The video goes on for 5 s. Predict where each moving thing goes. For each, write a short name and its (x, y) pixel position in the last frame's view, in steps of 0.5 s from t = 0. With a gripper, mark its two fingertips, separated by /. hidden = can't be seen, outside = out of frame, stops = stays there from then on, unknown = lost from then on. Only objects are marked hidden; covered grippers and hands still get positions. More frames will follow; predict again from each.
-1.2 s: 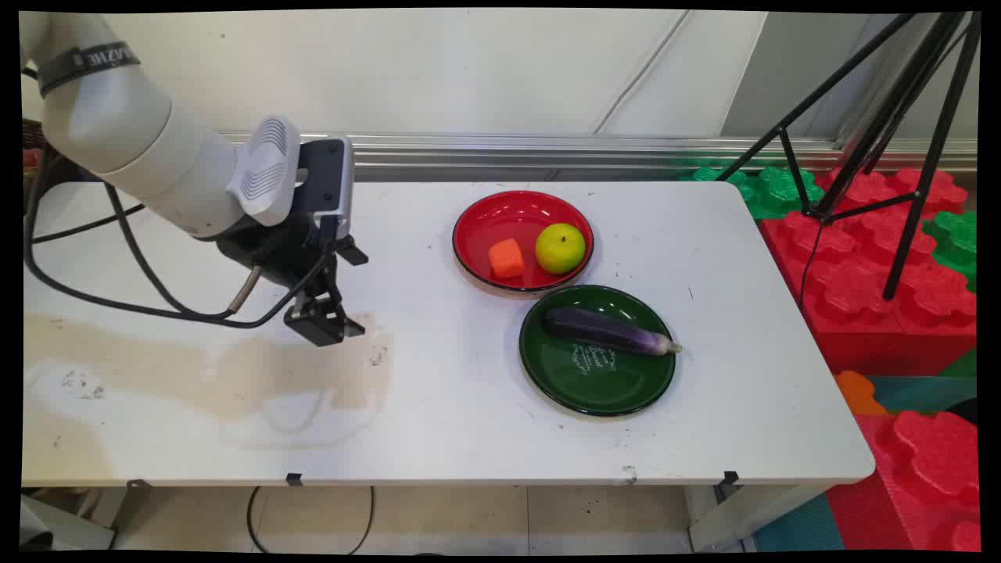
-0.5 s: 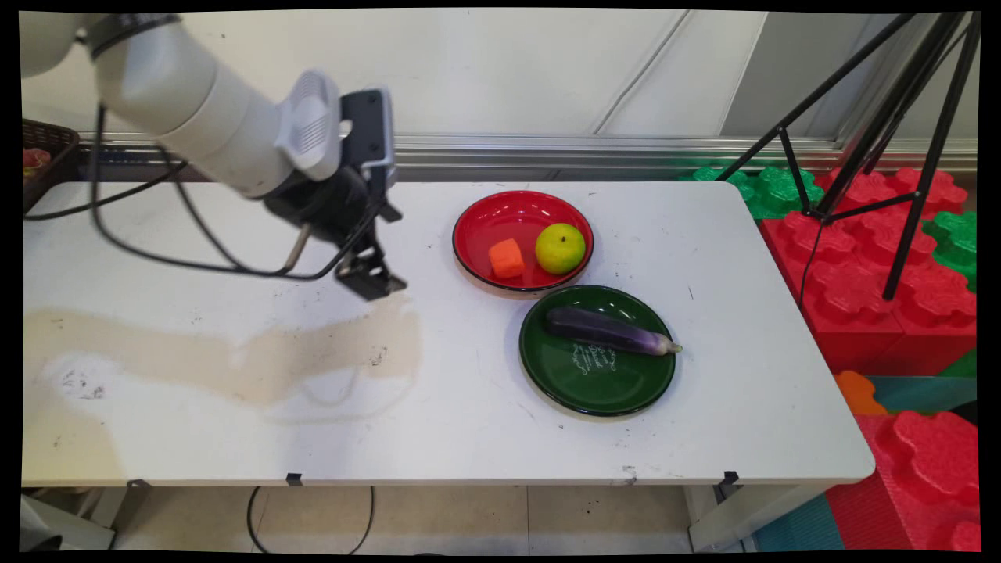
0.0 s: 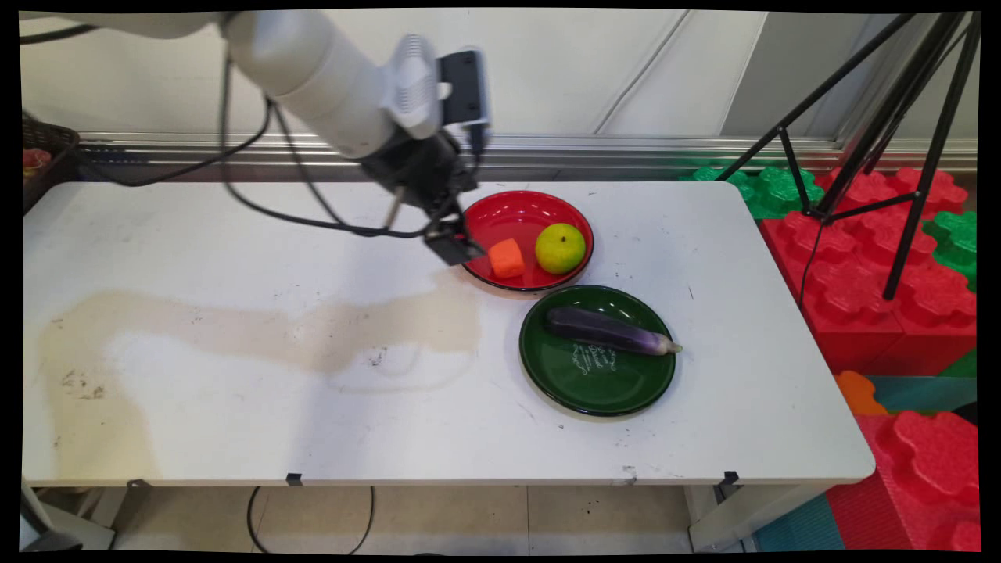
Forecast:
purple eggplant: (610, 332) (610, 332) (610, 332) (610, 332) (609, 332) (607, 334) (603, 334) (587, 313) (571, 293) (529, 277) (437, 276)
black two-finger gripper: (483, 252)/(475, 186) (552, 280)/(548, 215) (587, 314)/(584, 253) (599, 338)/(599, 282) (603, 348)/(605, 300) (602, 346)/(604, 310) (598, 342)/(601, 317) (581, 323)/(583, 298) (564, 305)/(566, 280) (518, 290)/(520, 265) (418, 288)/(425, 263)

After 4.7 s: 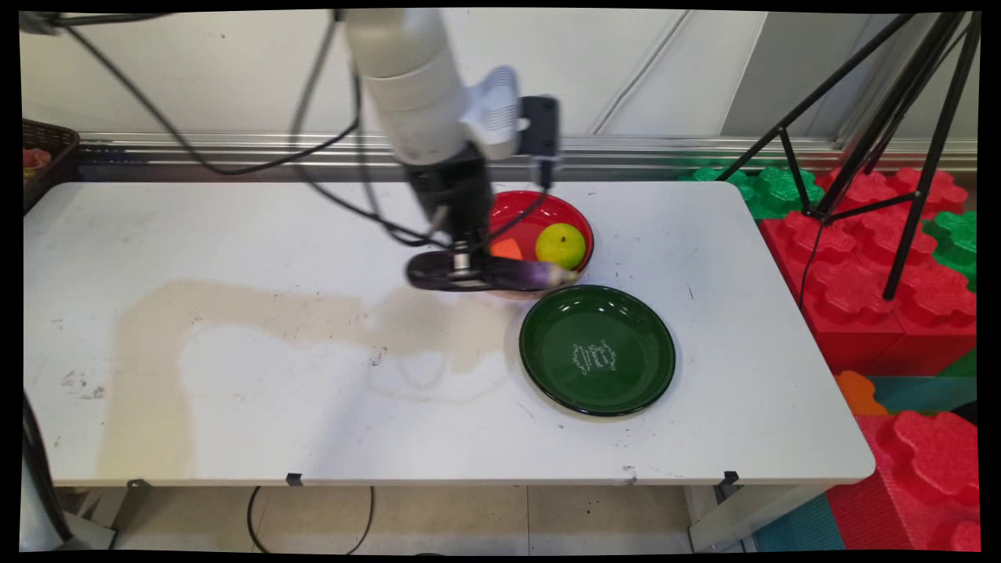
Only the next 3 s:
purple eggplant: (486, 274) (399, 278) (375, 271) (387, 276) (402, 288) (410, 296) (411, 297)
black two-finger gripper: (469, 286)/(472, 261) (379, 289)/(388, 264) (358, 280)/(369, 257) (373, 285)/(383, 262) (389, 296)/(402, 274) (398, 307)/(414, 282) (393, 317)/(424, 275)

